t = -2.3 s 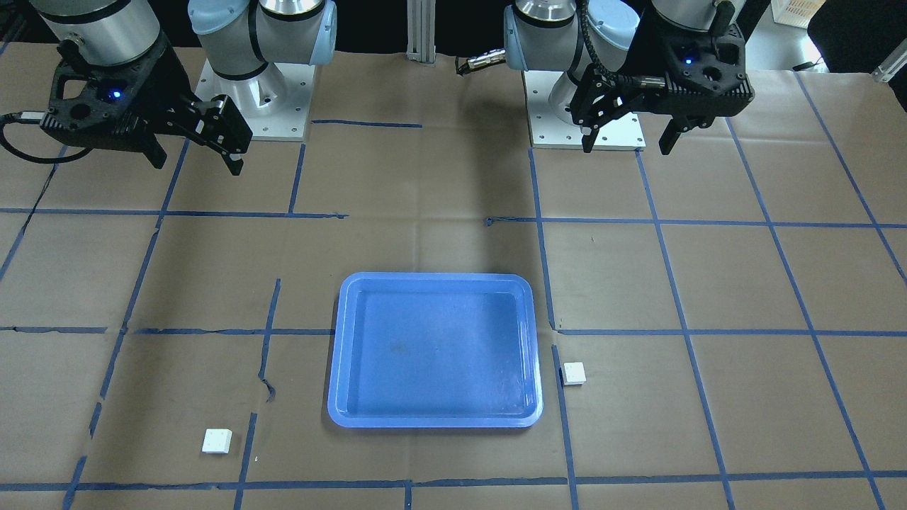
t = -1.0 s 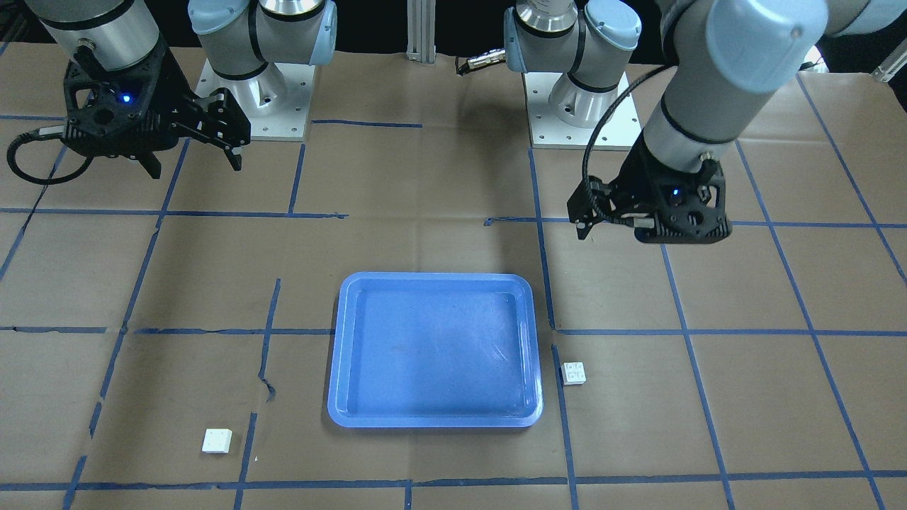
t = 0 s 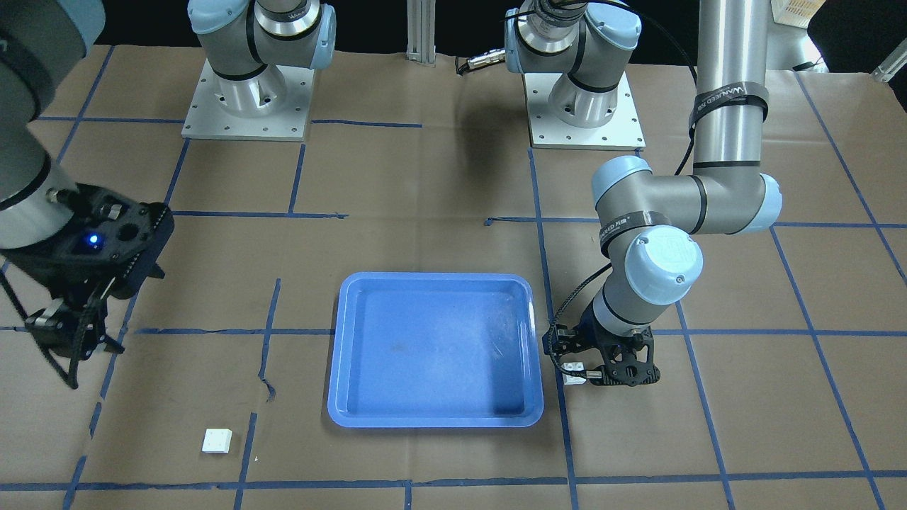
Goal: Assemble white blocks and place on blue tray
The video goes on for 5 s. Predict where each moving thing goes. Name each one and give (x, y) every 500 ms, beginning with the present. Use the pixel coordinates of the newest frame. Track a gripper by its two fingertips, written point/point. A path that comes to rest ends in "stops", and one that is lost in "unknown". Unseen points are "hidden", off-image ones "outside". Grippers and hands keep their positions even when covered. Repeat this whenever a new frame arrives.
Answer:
small white block: (572, 373) (575, 374) (578, 375) (581, 377) (536, 352) (492, 327) (469, 329) (446, 331) (438, 331) stops
small white block: (217, 441) (217, 441) (217, 441) (217, 441) (217, 441) (217, 441) (210, 441) (203, 442) (207, 421) (215, 390) (294, 368)
robot's left gripper: (607, 354)/(556, 356) (599, 364)/(553, 366) (589, 368)/(563, 368) (591, 370)/(571, 369) (557, 346)/(538, 337) (487, 334)/(479, 317) (459, 342)/(456, 324) (448, 344)/(446, 326) (448, 351)/(444, 317) (467, 339)/(458, 290) (528, 261)/(510, 207)
robot's right gripper: (161, 278)/(121, 346) (141, 355)/(107, 435) (167, 367)/(146, 441) (199, 382)/(188, 447) (214, 398)/(208, 458) (220, 400)/(215, 458) (224, 412)/(220, 447) (214, 429)/(211, 452) (202, 419)/(195, 444) (226, 380)/(218, 404) (308, 362)/(300, 384)

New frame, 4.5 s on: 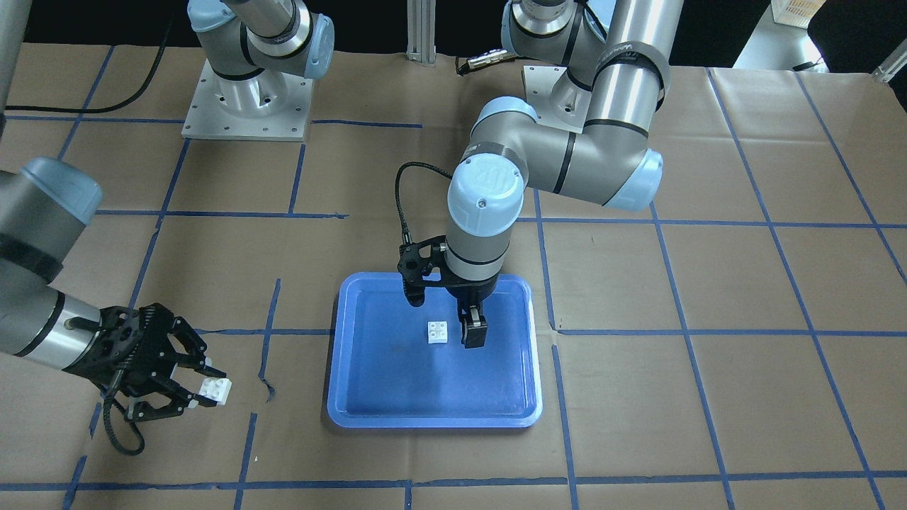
small white block: (215, 390) (294, 368) (373, 346) (405, 337) (414, 335) stops
robot's left gripper: (467, 339)/(458, 290) (528, 261)/(510, 207) (572, 193)/(540, 142) (629, 174)/(571, 138) (665, 155)/(593, 144) (659, 148)/(591, 153) stops
robot's right gripper: (226, 380)/(218, 404) (308, 362)/(300, 384) (394, 337)/(388, 357) (410, 335)/(406, 353) (417, 331)/(414, 348) (424, 325)/(421, 342) stops

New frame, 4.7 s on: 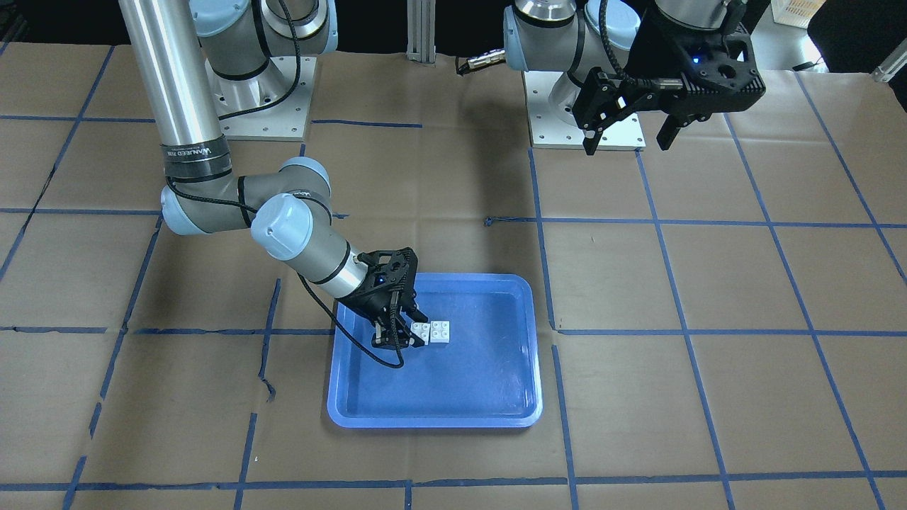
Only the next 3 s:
robot's right gripper: (425, 323)/(422, 342) (428, 319)/(424, 344) (426, 311)/(416, 351) (405, 296)/(381, 342) (352, 278)/(311, 319) (284, 242)/(223, 266) (259, 193)/(188, 201)

